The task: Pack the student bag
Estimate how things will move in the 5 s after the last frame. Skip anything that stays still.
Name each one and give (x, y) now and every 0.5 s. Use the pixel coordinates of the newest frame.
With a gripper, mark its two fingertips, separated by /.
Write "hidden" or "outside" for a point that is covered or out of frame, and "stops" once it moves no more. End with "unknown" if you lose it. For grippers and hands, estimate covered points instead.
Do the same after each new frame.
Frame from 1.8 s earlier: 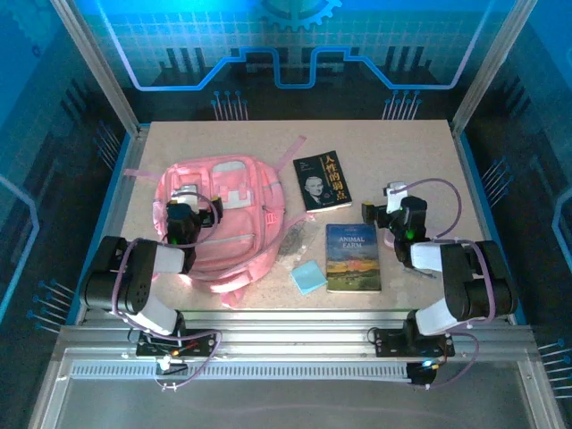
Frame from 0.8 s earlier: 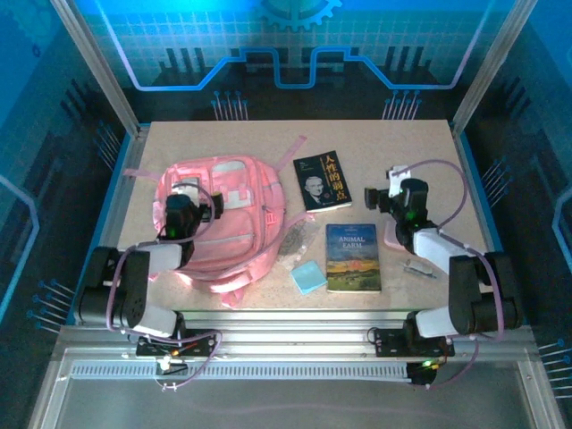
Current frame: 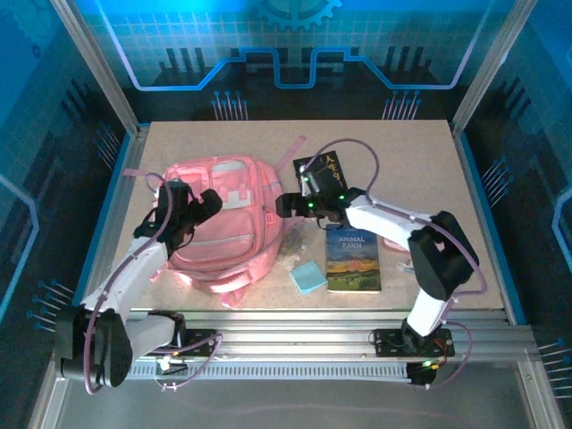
pink backpack: (220, 223) (218, 223) (216, 218) (241, 188) (249, 178) (249, 174) (245, 170) (247, 168) (253, 167) (260, 165) (268, 163)
robot's left gripper: (188, 216)/(213, 199) (189, 255)/(215, 236) (185, 253)/(211, 235) (201, 201)/(226, 188) (222, 161)/(247, 150) (232, 147)/(260, 139) (264, 217)/(281, 211) (273, 210)/(291, 204) (278, 197)/(293, 195) (293, 188)/(295, 188) (277, 203)/(278, 203)
robot's right gripper: (280, 206)/(305, 205) (261, 197)/(282, 197) (266, 194)/(268, 194) (284, 180)/(284, 180) (292, 198)/(292, 198) (285, 185)/(285, 185) (282, 183)/(282, 183) (284, 182)/(284, 182) (291, 178)/(291, 179) (296, 175)/(296, 175) (308, 182)/(309, 182)

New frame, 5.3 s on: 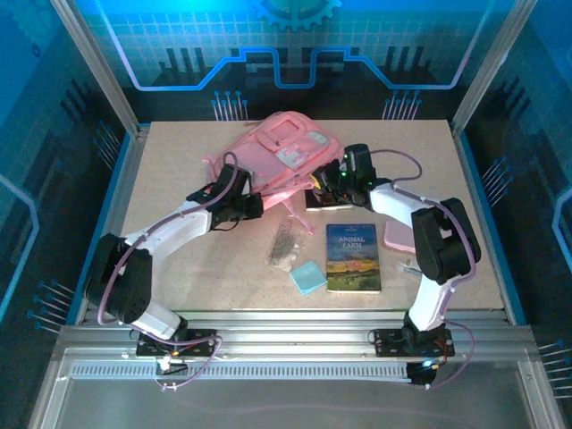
pink backpack: (273, 163) (254, 181) (255, 180) (257, 179) (257, 178) (256, 175) (263, 174) (260, 174) (259, 173) (265, 169) (272, 169)
robot's left gripper: (257, 207)/(258, 207) (283, 223)/(284, 223) (297, 215)/(298, 215) (291, 224)/(292, 223) (267, 221)/(268, 221) (269, 223)/(270, 223) (305, 214)/(306, 214) (306, 219)/(307, 219) (281, 222)/(282, 222) (246, 221)/(247, 221) (278, 212)/(279, 212)
robot's right gripper: (313, 176)/(313, 177) (300, 155)/(311, 175) (307, 181)/(321, 202) (293, 199)/(293, 199) (300, 183)/(301, 183) (299, 171)/(303, 172) (319, 171)/(335, 185) (301, 193)/(312, 204) (310, 198)/(310, 198) (321, 184)/(321, 184) (325, 163)/(344, 176)

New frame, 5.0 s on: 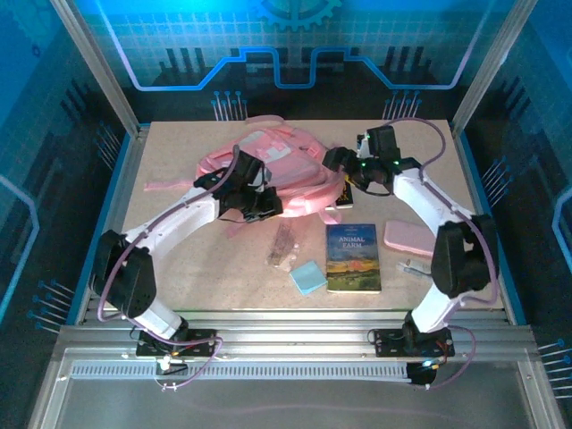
Animal Farm book: (353, 257) (353, 257) (353, 257) (353, 257) (353, 257) (353, 257) (353, 257) (348, 256) (345, 252) (342, 234) (337, 207)
robot's left gripper: (279, 212)/(280, 211) (298, 210)/(299, 209) (284, 215)/(285, 214) (249, 206)/(250, 206) (221, 199)/(241, 191) (278, 198)/(299, 198) (318, 241)/(330, 241) (317, 249)/(328, 248) (317, 249)/(329, 248) (312, 222)/(333, 215) (311, 203)/(329, 192)
robot's right gripper: (325, 163)/(344, 177) (310, 184)/(326, 200) (313, 192)/(313, 192) (313, 189)/(313, 189) (314, 179)/(330, 192) (359, 204)/(380, 216) (365, 255)/(384, 264) (358, 248)/(369, 255) (357, 249)/(357, 250) (356, 216)/(357, 216) (350, 199)/(350, 199)

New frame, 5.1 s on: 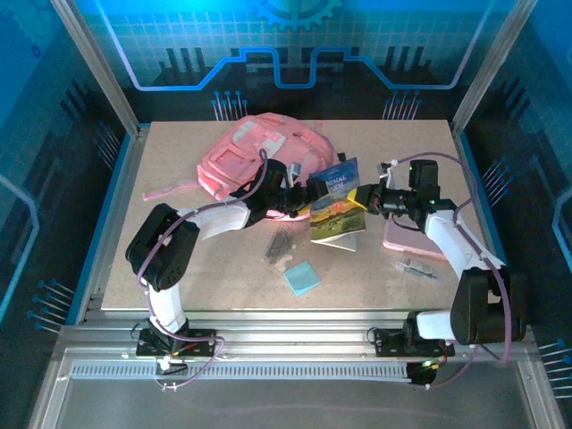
Animal Farm book: (336, 202) (332, 202) (314, 188) (296, 174) (308, 168) (342, 169) (374, 179) (372, 188) (366, 187) (360, 186) (331, 179)
robot's left gripper: (312, 205)/(328, 193) (318, 195)/(318, 194) (298, 173)/(299, 171) (283, 160)/(284, 159) (273, 171)/(274, 169) (278, 173)/(295, 163) (292, 183)/(311, 185) (289, 194)/(308, 197) (298, 194)/(298, 194) (288, 186)/(288, 186) (277, 159)/(277, 159)
robot's right gripper: (349, 196)/(349, 197) (346, 199)/(346, 199) (331, 184)/(347, 203) (296, 182)/(305, 206) (301, 185)/(301, 187) (356, 174)/(357, 176) (385, 187)/(386, 189) (384, 195)/(385, 197) (385, 194)/(386, 196) (383, 195)/(384, 196) (350, 189)/(351, 190)

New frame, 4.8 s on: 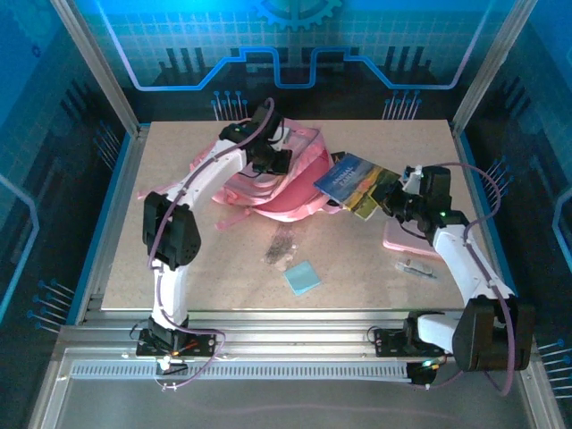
pink backpack: (264, 168) (261, 168) (252, 170) (244, 169) (242, 170) stops
Animal Farm book: (357, 185) (293, 170) (261, 173) hidden hidden hidden hidden hidden hidden hidden hidden
robot's left gripper: (284, 170)/(284, 170) (274, 153)/(274, 153) (264, 155)/(264, 155) (247, 167)/(247, 167) (244, 171)/(250, 170) (305, 198)/(310, 197) (304, 207)/(308, 206) (304, 207)/(307, 206) (304, 206)/(307, 205) (303, 206)/(306, 205) (298, 204)/(302, 203)
robot's right gripper: (370, 193)/(372, 194) (308, 175)/(309, 177) (272, 174)/(279, 182) (315, 161)/(328, 172) (345, 178)/(361, 182) (342, 182)/(355, 185) (334, 188)/(345, 192) (331, 179)/(340, 184) (318, 170)/(329, 176) (314, 173)/(327, 178) (326, 178)/(331, 180)

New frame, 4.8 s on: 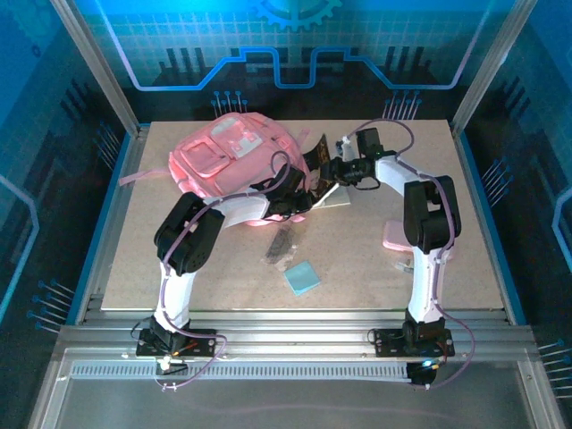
black book with portrait: (323, 174) (325, 177) (325, 180) (330, 175) (335, 170) (332, 169) (328, 169) (325, 168) (305, 153) (305, 158) (305, 163)
robot's left gripper: (302, 205)/(306, 204) (296, 201)/(301, 199) (297, 201)/(301, 199) (298, 202)/(302, 200) (296, 202)/(312, 195) (304, 186)/(315, 171) (308, 176)/(309, 175) (305, 169)/(306, 167) (288, 158)/(289, 156) (286, 165)/(287, 163) (280, 170)/(281, 168)
robot's right gripper: (318, 176)/(324, 178) (331, 178)/(336, 180) (331, 177)/(339, 180) (330, 184)/(335, 186) (340, 178)/(341, 179) (342, 168)/(343, 169) (338, 174)/(338, 175) (336, 169)/(352, 186) (311, 184)/(324, 206) (300, 170)/(302, 195) (304, 176)/(304, 178)

